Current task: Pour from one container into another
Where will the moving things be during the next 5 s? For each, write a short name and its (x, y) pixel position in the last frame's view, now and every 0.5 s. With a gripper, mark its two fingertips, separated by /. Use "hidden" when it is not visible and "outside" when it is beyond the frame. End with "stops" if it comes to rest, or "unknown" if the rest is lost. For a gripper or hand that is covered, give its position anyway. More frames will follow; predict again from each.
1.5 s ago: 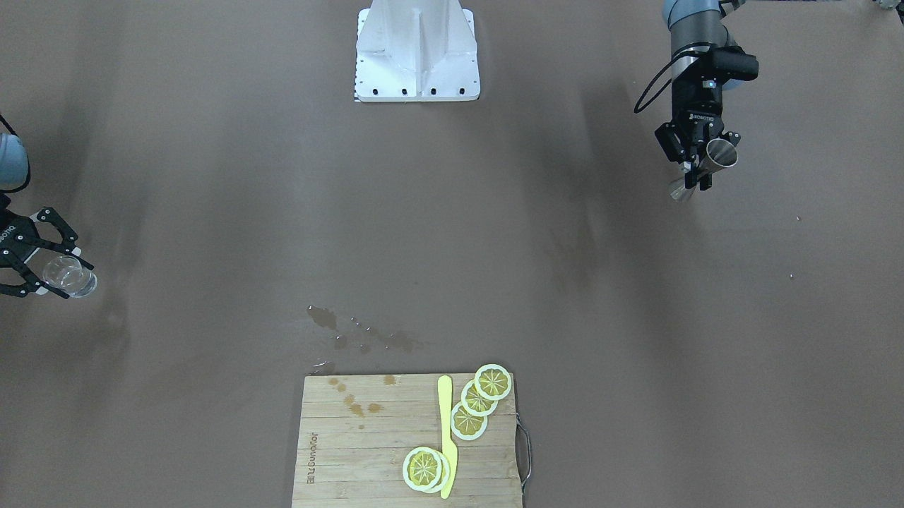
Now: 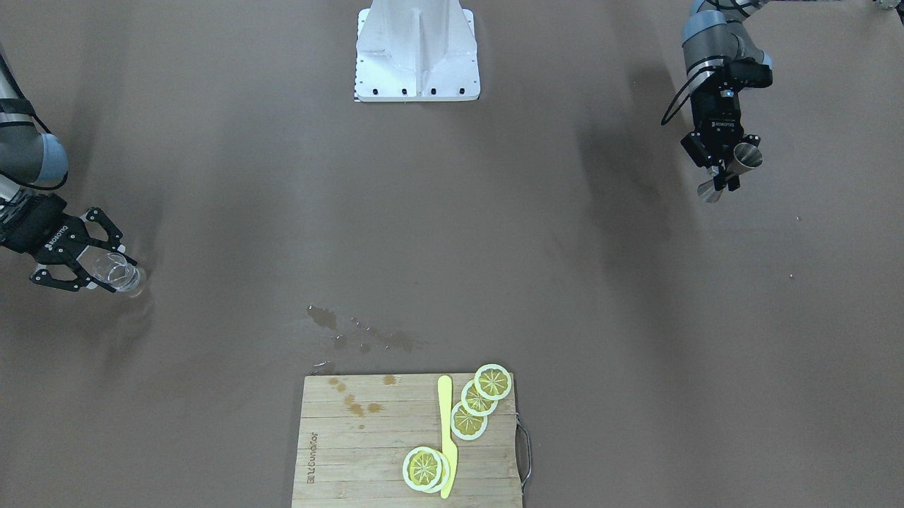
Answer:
metal double-cone jigger: (730, 174) (725, 178) (719, 182) (713, 188) (707, 194) (701, 200) stops
robot's left gripper: (734, 190)/(723, 190) (732, 193)/(721, 193) (723, 200)/(712, 200) (720, 203)/(708, 202) (729, 200)/(697, 200) (728, 199)/(694, 198) (731, 193)/(685, 192) (735, 187)/(689, 185) (748, 176)/(700, 174) (754, 148)/(701, 144) (745, 142)/(689, 136)
robot's right gripper: (134, 266)/(115, 289) (134, 266)/(116, 289) (135, 266)/(116, 289) (134, 265)/(116, 288) (136, 261)/(116, 287) (134, 241)/(101, 283) (94, 224)/(58, 267) (24, 201)/outside outside outside outside

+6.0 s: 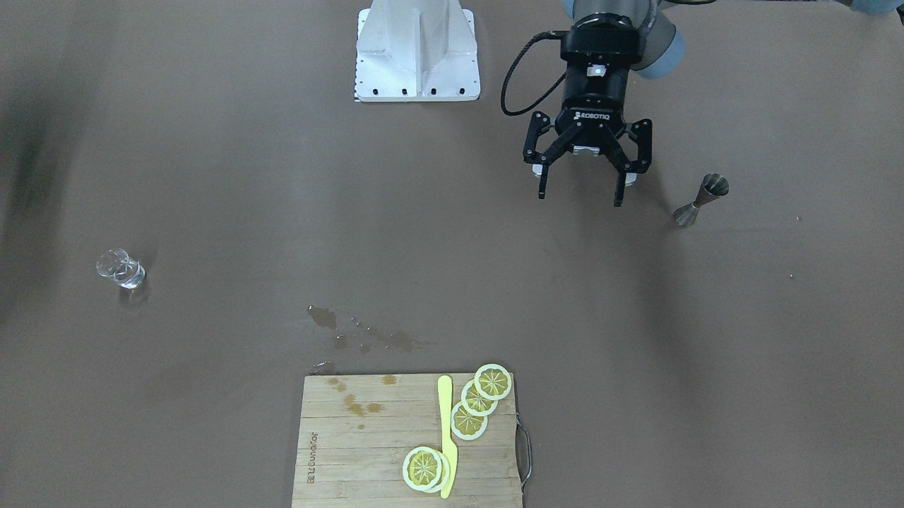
robot's left gripper: (613, 206)/(543, 199) (551, 225)/(480, 216) (582, 257)/(512, 250) (629, 276)/(558, 262) (724, 288)/(651, 272) (851, 295)/(773, 280) outside/(860, 244) outside outside outside outside

